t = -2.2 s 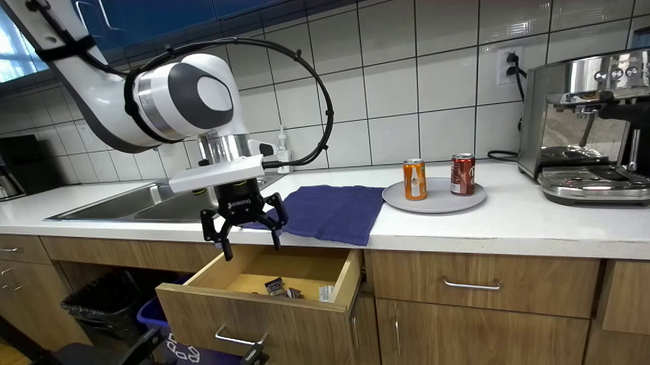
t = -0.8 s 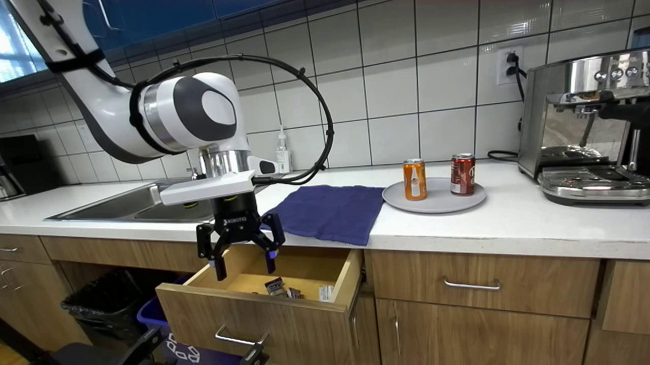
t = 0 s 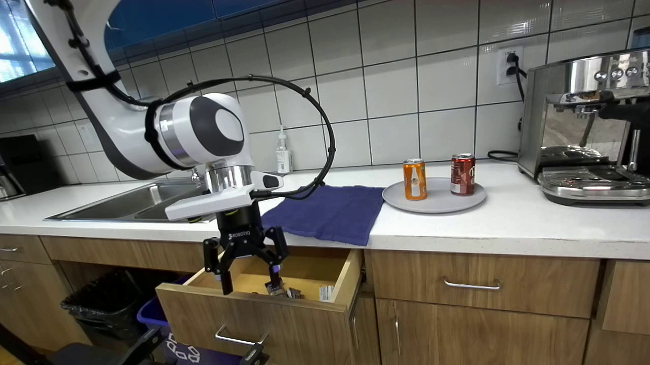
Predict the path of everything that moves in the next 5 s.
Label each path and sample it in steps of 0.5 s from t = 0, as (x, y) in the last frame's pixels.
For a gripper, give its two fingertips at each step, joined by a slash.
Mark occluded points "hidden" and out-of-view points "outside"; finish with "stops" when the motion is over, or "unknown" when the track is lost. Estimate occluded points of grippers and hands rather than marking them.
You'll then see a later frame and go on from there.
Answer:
wooden drawer with metal handle: (269, 303) (269, 303) (269, 303) (270, 302) (273, 299) (276, 296) (278, 293) (281, 290) (283, 287) (285, 284) (288, 281)
gripper: (275, 286)/(230, 293) (276, 293)/(232, 300) (278, 299)/(234, 306) (290, 296)/(247, 306) (297, 290)/(257, 302) (302, 286)/(263, 298) (306, 281)/(269, 292) (309, 278)/(272, 288) (311, 274)/(277, 282) (315, 273)/(281, 281) (321, 270)/(288, 277)

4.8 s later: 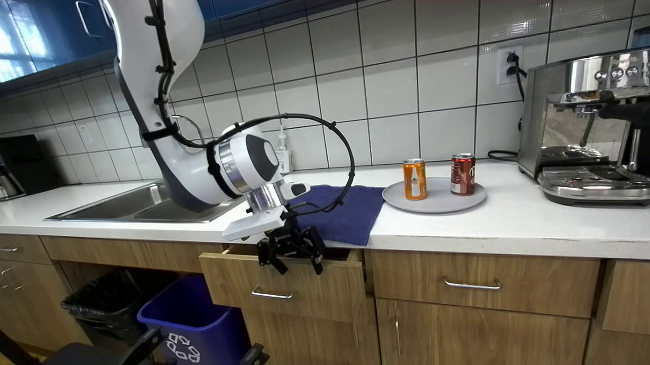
gripper: (319, 272)/(286, 280) (323, 265)/(292, 272) (327, 261)/(297, 267) (328, 261)/(298, 266) (331, 259)/(300, 266) (337, 260)/(304, 270) (337, 260)/(303, 271) (331, 264)/(295, 275) (322, 263)/(286, 274) (317, 255)/(280, 265) (314, 242)/(278, 253)

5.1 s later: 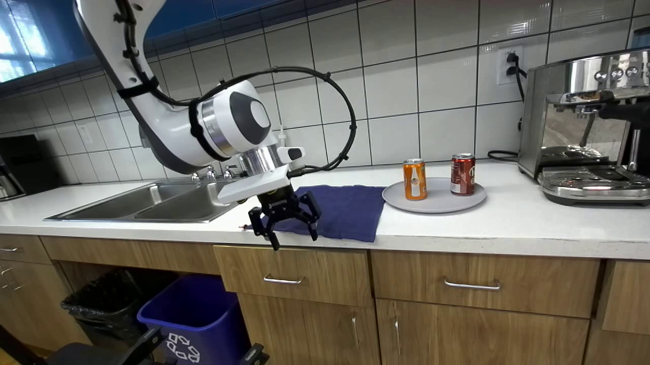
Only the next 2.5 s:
gripper: (314, 239)/(278, 249) (315, 225)/(280, 235) (317, 210)/(284, 219) (322, 191)/(290, 199) (322, 176)/(292, 184) (322, 172)/(292, 181)

